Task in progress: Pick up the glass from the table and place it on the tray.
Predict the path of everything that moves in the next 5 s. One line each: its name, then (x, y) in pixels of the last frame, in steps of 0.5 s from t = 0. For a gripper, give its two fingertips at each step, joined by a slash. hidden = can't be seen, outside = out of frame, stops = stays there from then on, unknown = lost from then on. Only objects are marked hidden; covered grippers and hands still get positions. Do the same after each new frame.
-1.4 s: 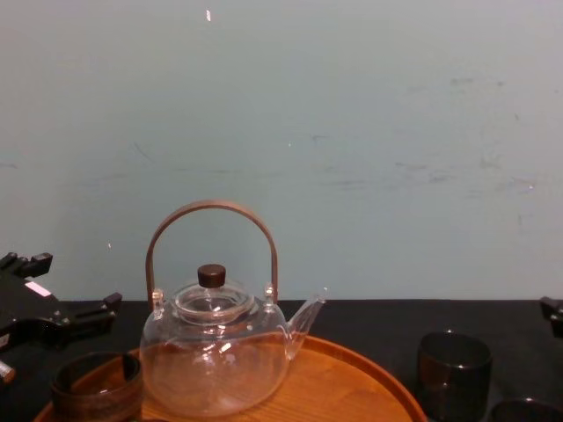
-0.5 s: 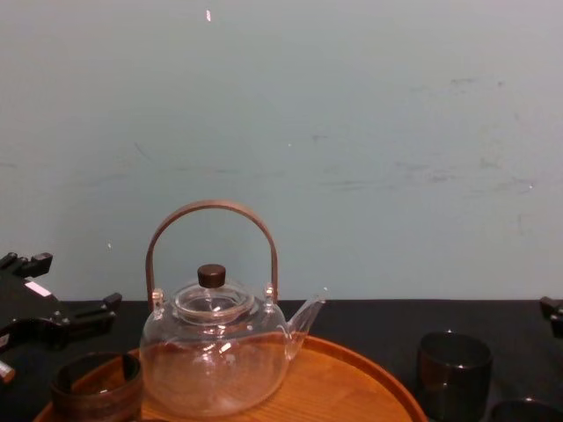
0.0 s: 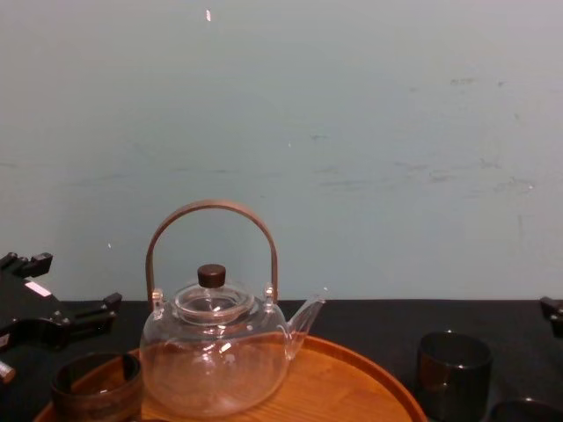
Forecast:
right gripper: (545, 306)/(561, 277) outside outside outside outside outside outside outside outside outside (513, 420)/(544, 415)

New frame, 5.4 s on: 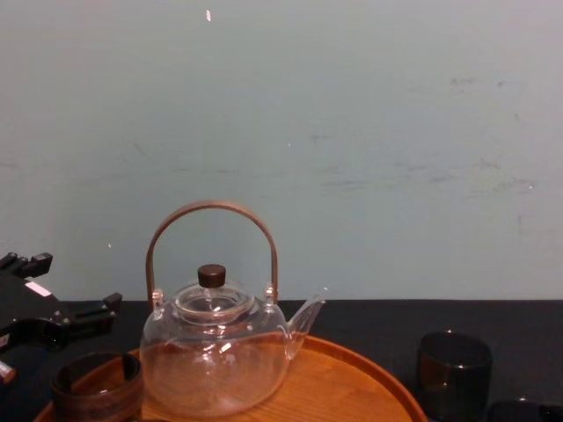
smoky glass cup: (524, 415) (524, 409) (471, 390) (405, 368) (339, 383) (328, 402) (325, 409) (320, 414) (316, 418) stops
right gripper: (512, 420)/(543, 414) (512, 420)/(543, 402) (453, 402)/(488, 365) (380, 377)/(418, 323) (313, 404)/(352, 340) (301, 420)/(340, 378) (297, 420)/(339, 390) (292, 420)/(339, 395) (287, 420)/(339, 400) (299, 420)/(350, 395) (372, 420)/(419, 387)

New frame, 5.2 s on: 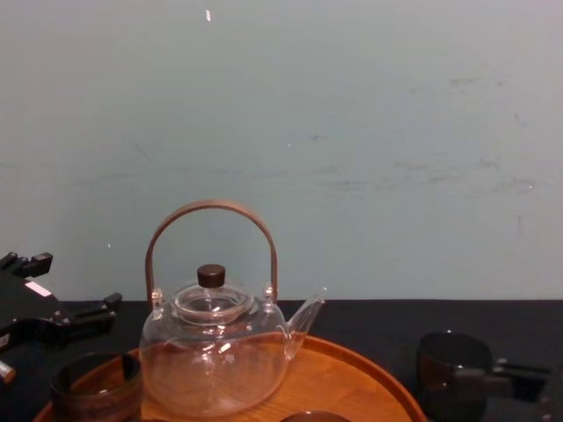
smoky glass cup: (453, 377) (453, 377) (453, 377) (453, 377) (453, 377) (453, 377) (453, 377) (453, 377) (453, 377) (456, 374) (465, 322)
right gripper: (413, 420)/(457, 382) (493, 401)/(533, 351) (493, 384)/(544, 348) (461, 377)/(524, 347) (445, 376)/(506, 347) (432, 376)/(488, 347) (422, 376)/(473, 346) (420, 375)/(468, 346) (421, 374)/(468, 346) (424, 370)/(473, 342) (433, 321)/(484, 292)

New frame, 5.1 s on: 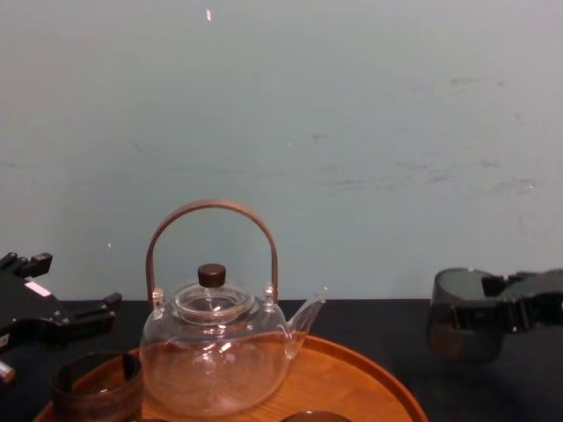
smoky glass cup: (466, 316) (437, 292) (386, 298) (350, 325) (344, 351) (346, 365) (347, 379) (347, 387) stops
right gripper: (435, 314)/(486, 286) (408, 290)/(455, 260) (359, 299)/(403, 264) (323, 328)/(366, 289) (317, 355)/(358, 314) (317, 371)/(359, 329) (317, 386)/(360, 344) (317, 395)/(360, 353) (317, 399)/(359, 357) (317, 400)/(361, 358) (319, 400)/(364, 355)

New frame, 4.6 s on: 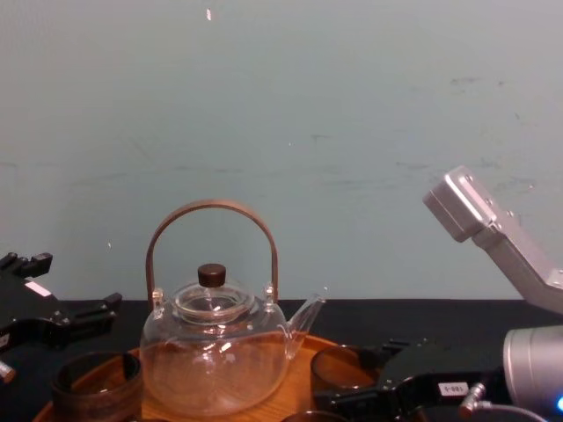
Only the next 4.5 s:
right gripper: (317, 400)/(362, 358) (320, 399)/(364, 355) (343, 400)/(388, 353) (399, 386)/(441, 339) (447, 360)/(486, 319) (480, 333)/(521, 298) (514, 307)/(556, 278) (517, 316)/(561, 287) (514, 323)/(561, 293) (514, 323)/(561, 293)

